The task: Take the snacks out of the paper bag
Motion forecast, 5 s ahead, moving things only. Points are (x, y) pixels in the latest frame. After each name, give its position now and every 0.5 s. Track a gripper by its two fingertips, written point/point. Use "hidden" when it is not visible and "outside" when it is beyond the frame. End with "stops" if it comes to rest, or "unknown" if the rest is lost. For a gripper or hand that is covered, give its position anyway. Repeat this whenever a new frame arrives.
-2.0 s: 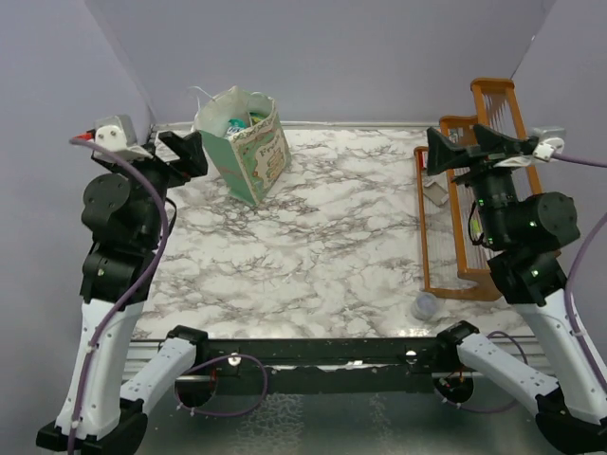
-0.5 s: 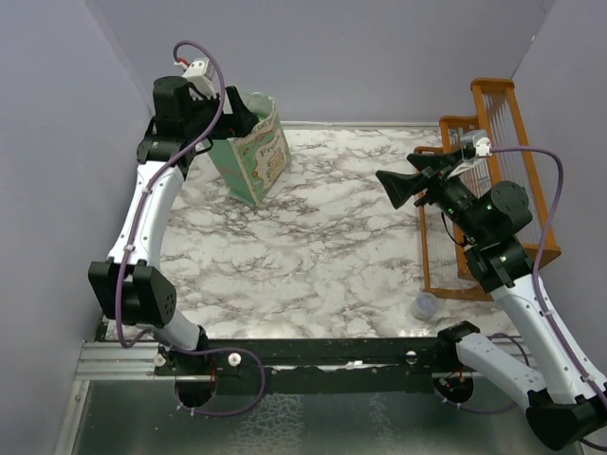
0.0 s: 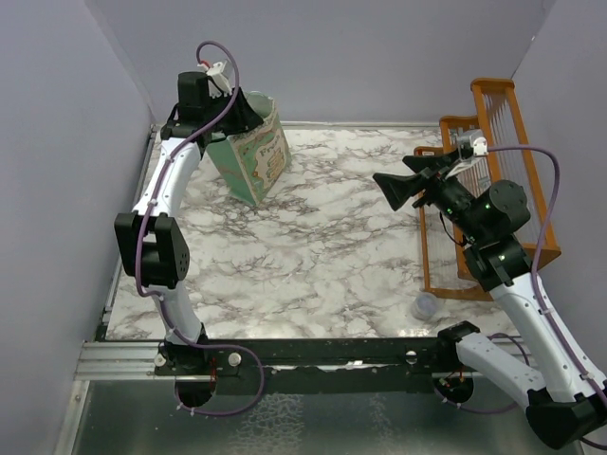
green paper bag: (244, 146) (243, 149) (235, 178) (273, 203) (298, 201) (298, 201) (298, 201) (298, 201) (297, 201) stops
teal Fox's candy packet: hidden hidden hidden (252, 190) (285, 202) stops
robot's left gripper: (254, 120)/(261, 119) (243, 122)/(243, 122) (236, 149)/(236, 149) (300, 164)/(300, 164) (277, 162)/(300, 166) (214, 202)/(244, 196) (230, 204)/(249, 188) (239, 193)/(243, 186) (232, 193)/(236, 187) (223, 189)/(229, 179) (218, 183)/(218, 183)
robot's right gripper: (376, 173)/(404, 157) (371, 177)/(397, 161) (365, 179)/(390, 164) (364, 180)/(388, 166) (363, 180)/(386, 166) (353, 181)/(373, 167) stops

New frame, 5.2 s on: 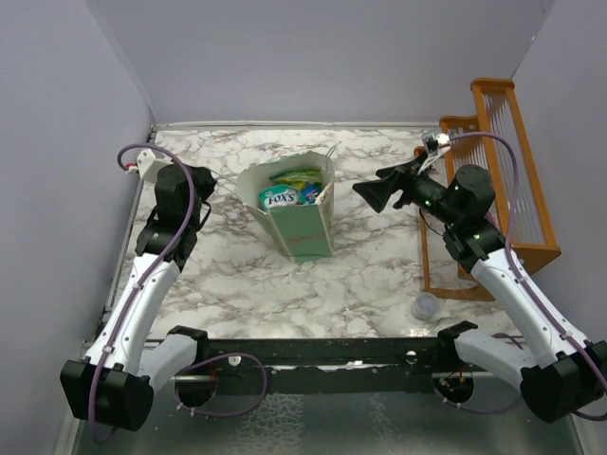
green paper bag: (291, 202) (266, 198) (265, 194) (258, 187) (267, 201) (277, 220) (279, 224) (278, 223) (278, 222) (275, 216) (272, 213)
teal Fox's candy packet: (280, 200) (255, 190) (264, 180) (265, 169) (278, 192) (291, 214) (295, 219) (297, 219) (298, 219) (295, 209) (291, 203)
yellow-green candy packet: (297, 180) (277, 178) (280, 176) (274, 168) (291, 193) (306, 219) hidden hidden hidden hidden (303, 198)
small blue snack packet: (310, 193) (285, 194) hidden hidden hidden hidden hidden hidden hidden hidden hidden
robot's left gripper: (206, 168)/(206, 168) (196, 132)/(196, 132) (231, 117)/(231, 117) (220, 103)/(220, 103) (262, 114)/(262, 114) (289, 150)/(289, 150) (287, 155)/(287, 155) (285, 157)/(285, 157) (285, 159)/(285, 159) (281, 156)/(281, 156) (267, 150)/(267, 150)
robot's right gripper: (355, 184)/(377, 171) (351, 183)/(372, 171) (338, 189)/(354, 175) (327, 201)/(341, 186) (320, 204)/(334, 191) (302, 220)/(315, 204) (292, 248)/(301, 244) (301, 251)/(311, 252) (294, 246)/(306, 248) (296, 230)/(307, 234) (291, 224)/(292, 224)

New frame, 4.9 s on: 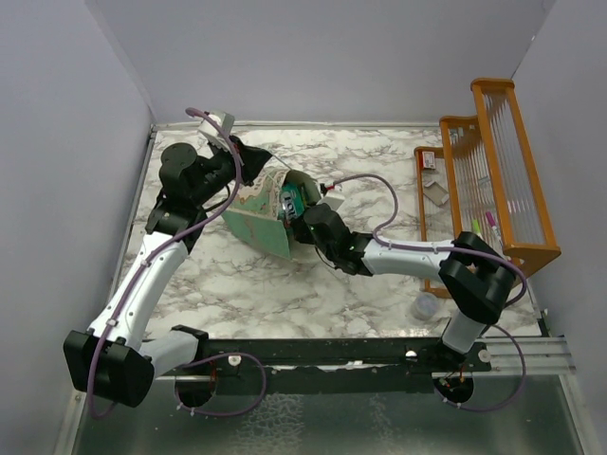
teal Fox's candy packet: (292, 202) (294, 197) (310, 190) (364, 179) (371, 175) (352, 172) (353, 165) stops
yellow-green candy packet: (303, 197) (301, 204) (298, 209) (298, 209) (298, 209) (298, 210) (299, 211) (299, 211) (298, 211) (297, 209) (296, 205)
robot's left gripper: (270, 150)/(270, 150) (261, 149)/(261, 149) stops
robot's right gripper: (292, 223)/(293, 223) (294, 212)/(295, 212) (329, 189)/(330, 189) (392, 173)/(394, 173) (375, 169)/(376, 170) (363, 172)/(364, 172) (366, 156)/(376, 157) (331, 200)/(343, 197) (294, 226)/(304, 220) (291, 230)/(303, 226) (295, 226)/(312, 222)

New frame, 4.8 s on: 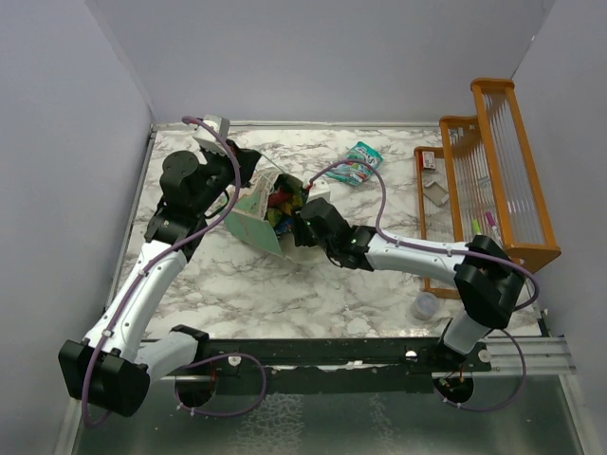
green paper bag: (274, 215) (271, 210) (266, 205) (267, 208) (271, 210) (273, 212) stops
yellow-green candy packet: (297, 208) (295, 202) (291, 196) (286, 194) (292, 202) (306, 205) (338, 196) (368, 197) (368, 199) stops
robot's right gripper: (294, 228)/(309, 223) (294, 222)/(313, 219) (300, 214)/(304, 213) (293, 208)/(295, 208) (296, 205)/(298, 205) (313, 198)/(314, 198) (355, 175)/(357, 174) (373, 171)/(375, 171) (375, 179)/(377, 180) (380, 188)/(395, 191) (325, 201)/(340, 194)

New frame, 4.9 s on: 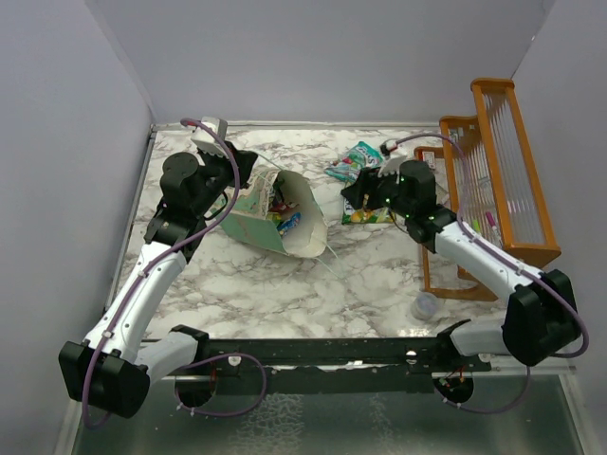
green paper bag: (276, 213) (276, 213) (275, 213) (273, 212) (269, 208) (268, 204) (271, 205) (274, 206) (276, 206) (273, 215) (266, 227)
small blue snack packet: (289, 224) (289, 224) (289, 224) (287, 225) hidden hidden (286, 208) (314, 204) (355, 212) (367, 231) (367, 234)
green candy packet: (272, 218) (272, 218) (272, 218) (272, 218) hidden hidden hidden (273, 212) (273, 212) (267, 219) (258, 230)
robot's left gripper: (256, 152)/(256, 152) (256, 153)/(256, 153) (256, 153)/(256, 153) (256, 153)/(256, 153) (256, 153)/(256, 153) (256, 153)/(256, 153) (256, 153)/(256, 153) (256, 153)/(256, 153) (256, 153)/(256, 153) (260, 165)/(260, 165) (255, 169)/(255, 169)
robot's right gripper: (343, 191)/(359, 187) (292, 219)/(306, 211) (289, 226)/(303, 225) (291, 222)/(306, 223) (283, 216)/(301, 217) (286, 212)/(291, 212) (288, 198)/(294, 198) (315, 193)/(320, 192) (364, 193)/(371, 193) (374, 227)/(379, 228) (367, 225)/(383, 228)

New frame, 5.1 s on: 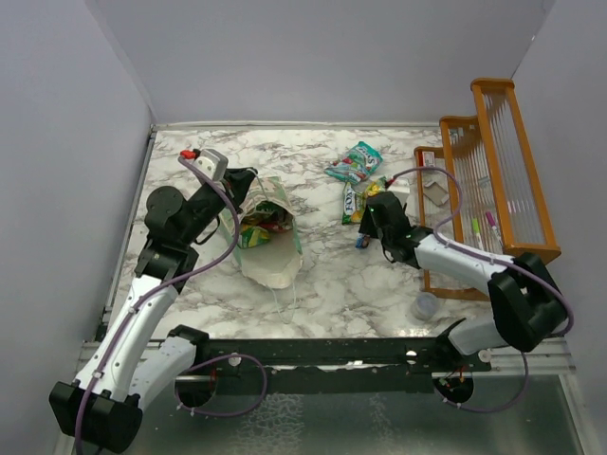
green candy packet: (255, 234) (255, 235) (255, 235) (255, 235) (254, 235) (252, 233) (251, 232) (252, 232) (254, 232) (262, 235) (269, 242)
robot's right gripper: (364, 219)/(382, 222) (302, 233)/(314, 218) (265, 276)/(266, 257) (253, 262)/(254, 243) (261, 255)/(264, 232) (251, 247)/(254, 232) (251, 245)/(254, 233) (253, 238)/(253, 236) (260, 235)/(261, 234) (275, 238)/(275, 236) (297, 246)/(297, 244)

